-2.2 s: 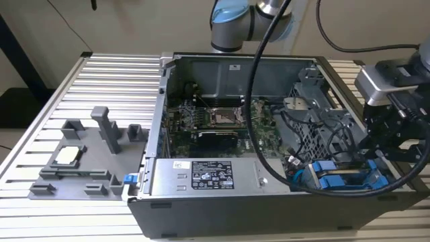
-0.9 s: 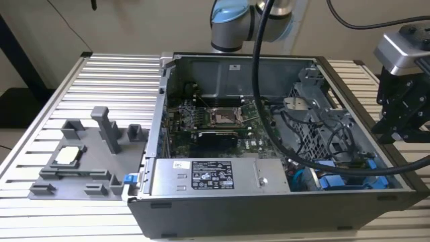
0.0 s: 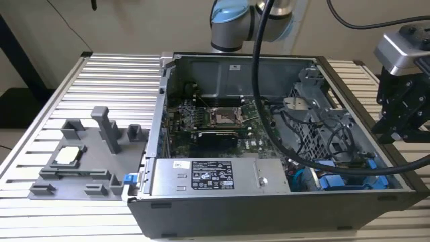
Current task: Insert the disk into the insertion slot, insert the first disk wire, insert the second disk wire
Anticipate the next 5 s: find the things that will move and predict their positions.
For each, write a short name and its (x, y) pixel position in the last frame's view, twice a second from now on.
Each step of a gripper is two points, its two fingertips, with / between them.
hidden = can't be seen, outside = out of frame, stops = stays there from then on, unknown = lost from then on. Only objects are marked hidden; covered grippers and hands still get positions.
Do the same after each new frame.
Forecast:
gripper: (380, 130)/(386, 139) (378, 129)/(384, 138) (375, 127)/(381, 136) (368, 123)/(374, 132) (361, 120)/(366, 129) (356, 120)/(361, 128) (352, 120)/(357, 128) (347, 120)/(352, 128) (341, 120)/(345, 128) (337, 118)/(341, 126) (333, 118)/(337, 126)

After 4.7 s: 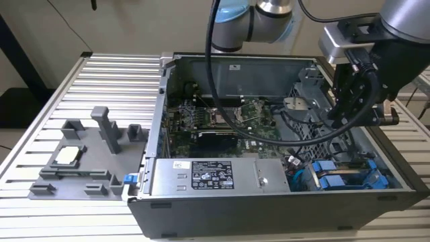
gripper: (335, 117)/(339, 125) (331, 118)/(335, 126) (325, 119)/(329, 127) (320, 120)/(324, 127) (320, 119)/(323, 127) (318, 119)/(322, 127) (317, 120)/(320, 128) stops

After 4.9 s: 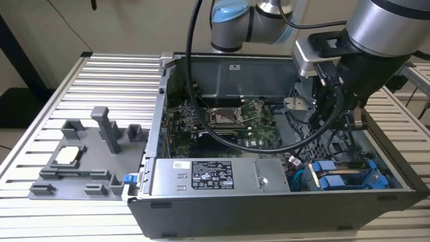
black disk cable: (313, 124) (313, 124) (313, 125) (314, 126) (316, 132) (319, 136) (322, 140) (323, 141) (324, 142) (327, 142) (330, 141)
gripper: (316, 123)/(317, 126) (316, 123)/(317, 126) (316, 123)/(317, 126) (317, 126)/(318, 129) (321, 134)/(322, 137) (325, 141)/(326, 144) (329, 149)/(331, 152) (333, 157)/(335, 160) (335, 157)/(336, 160) (339, 157)/(341, 161) (346, 158)/(348, 161)

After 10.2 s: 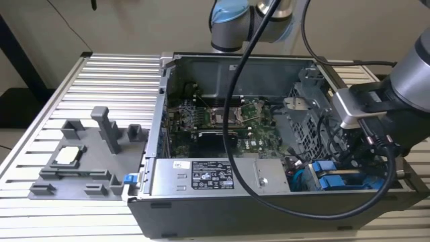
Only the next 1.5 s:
gripper: (347, 161)/(349, 164) (347, 160)/(348, 164) (349, 155)/(353, 162) (355, 147)/(359, 155)

